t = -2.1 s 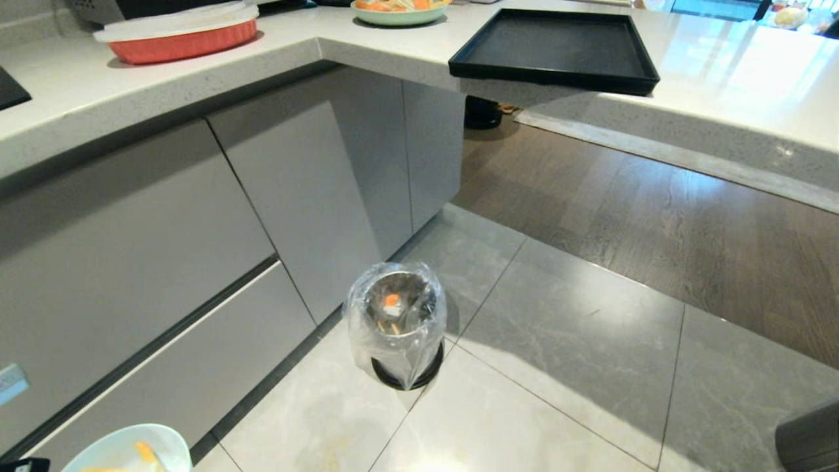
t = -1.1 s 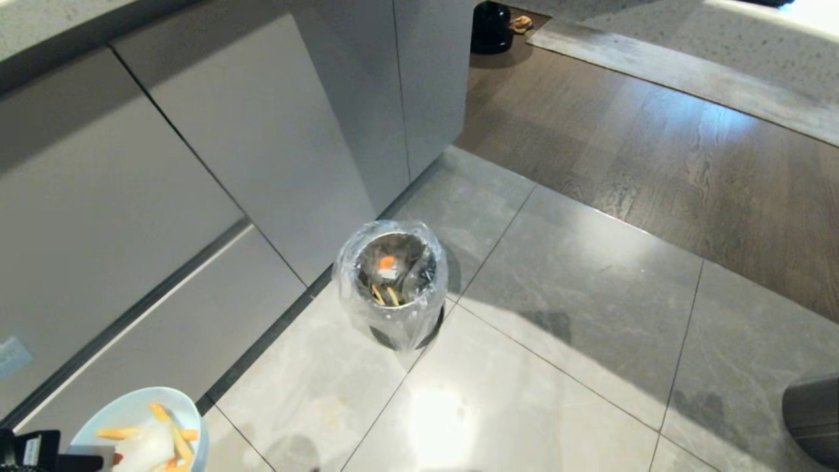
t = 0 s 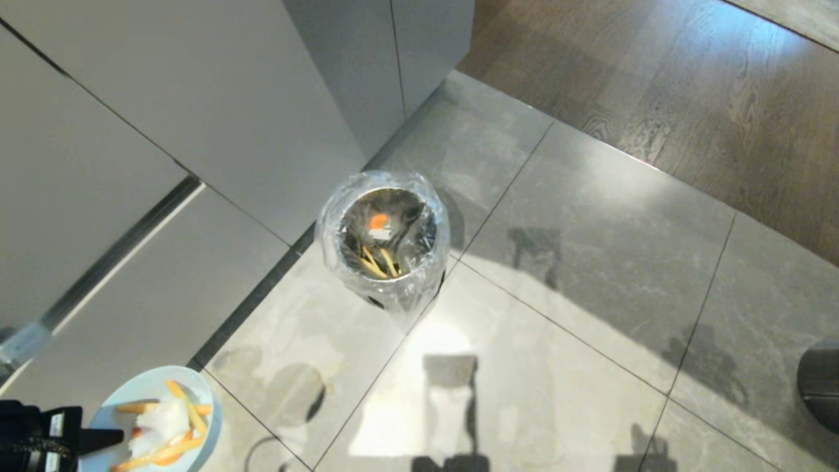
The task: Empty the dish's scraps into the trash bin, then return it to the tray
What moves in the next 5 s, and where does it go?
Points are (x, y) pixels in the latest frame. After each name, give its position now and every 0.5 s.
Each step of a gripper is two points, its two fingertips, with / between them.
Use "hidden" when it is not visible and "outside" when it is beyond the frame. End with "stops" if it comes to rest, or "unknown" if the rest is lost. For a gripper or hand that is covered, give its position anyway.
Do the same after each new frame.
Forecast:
light blue bowl: (151, 425) (153, 425) (155, 406) (179, 367) (218, 316) (257, 264) (278, 224) (289, 191) (301, 160) (319, 156) (349, 164)
food scraps with fries and white tissue: (160, 426) (162, 425) (165, 401) (189, 359) (227, 307) (265, 255) (286, 217) (298, 186) (307, 156) (322, 153) (352, 160)
robot's left gripper: (118, 442)/(121, 441) (121, 441)/(123, 441) (121, 424)/(124, 423) (139, 370)/(142, 370) (169, 323)/(172, 323) (228, 253)/(230, 254) (263, 201)/(264, 202) (266, 163)/(267, 164) (279, 128)/(280, 130) (301, 121)/(302, 123) (334, 128)/(335, 130)

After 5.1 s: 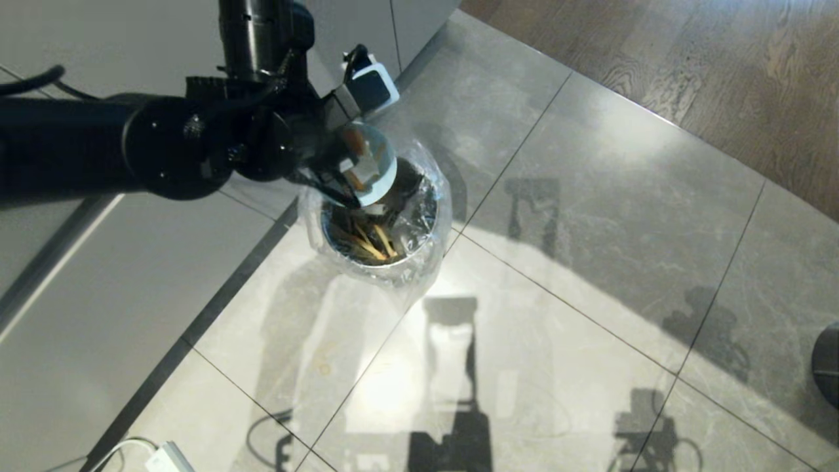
light blue bowl: (354, 165) (357, 188) (363, 182) (367, 171) (360, 155) (357, 146) (359, 144) (363, 146) (343, 114) (347, 130) (348, 146)
food scraps with fries and white tissue: (357, 161) (365, 185) (373, 183) (378, 183) (381, 172) (382, 170) (379, 178) (380, 186) (376, 218) (379, 237) (379, 240)
robot's left gripper: (340, 129)/(341, 131) (355, 157)/(356, 159) (359, 112)/(360, 114) (386, 133)/(385, 135) (385, 114)/(385, 116) (377, 125)/(376, 127) (380, 125)/(379, 127) (384, 128)/(383, 129) (364, 98)/(364, 100) (369, 108)/(368, 109) (369, 127)/(369, 129)

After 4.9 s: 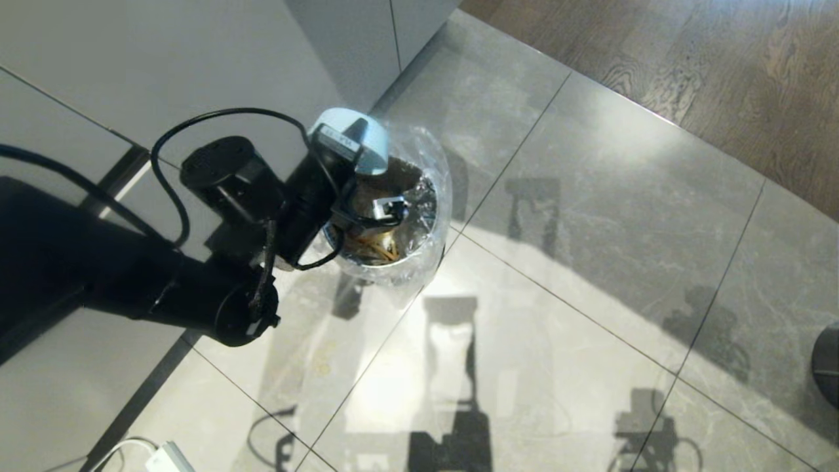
light blue bowl: (349, 143) (340, 140) (331, 101) (334, 85) (331, 66) (319, 43) (320, 47) (321, 52) (322, 38) (325, 30) hidden
robot's left gripper: (369, 123)/(369, 125) (365, 140)/(365, 142) (333, 44)/(333, 47) (366, 60)/(366, 62) (365, 44)/(364, 47) (343, 10)/(343, 13) (344, 25)/(344, 28) (350, 29)/(350, 31) outside/(344, 2) outside outside

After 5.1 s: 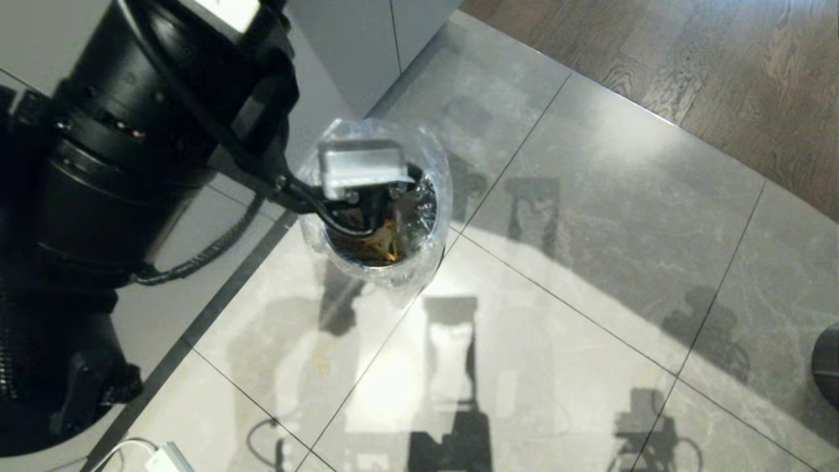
light blue bowl: hidden hidden hidden (137, 62) (54, 132) (27, 216) (19, 269) (3, 328) hidden (24, 421) (102, 463)

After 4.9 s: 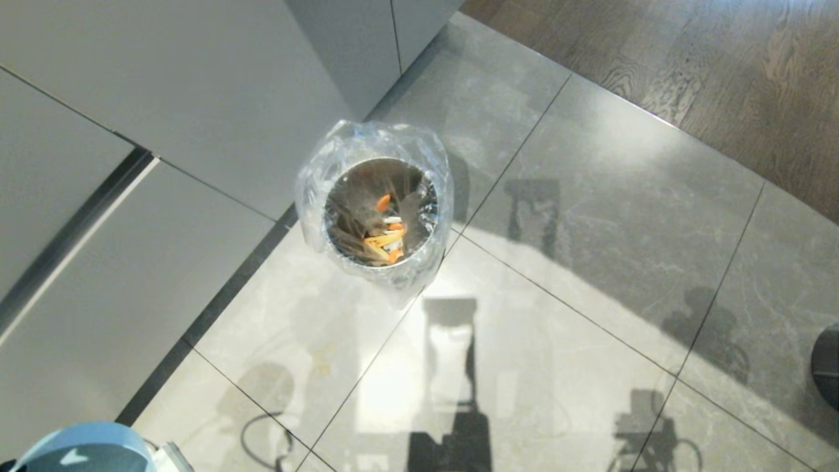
light blue bowl: (87, 462) (140, 468) (123, 468) (116, 468) stops
food scraps with fries and white tissue: (387, 241) (387, 241) (387, 241) (387, 241) (387, 241) (387, 241) (389, 247) (391, 263) (395, 280) (398, 297) (401, 313)
robot's left gripper: (13, 469)/(17, 470) outside outside outside stops

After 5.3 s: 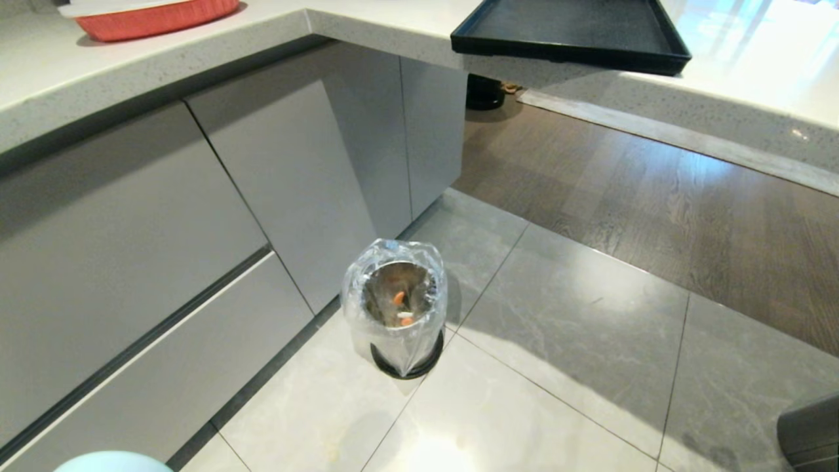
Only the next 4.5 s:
food scraps with fries and white tissue: (404, 324) (406, 341) (406, 350) stops

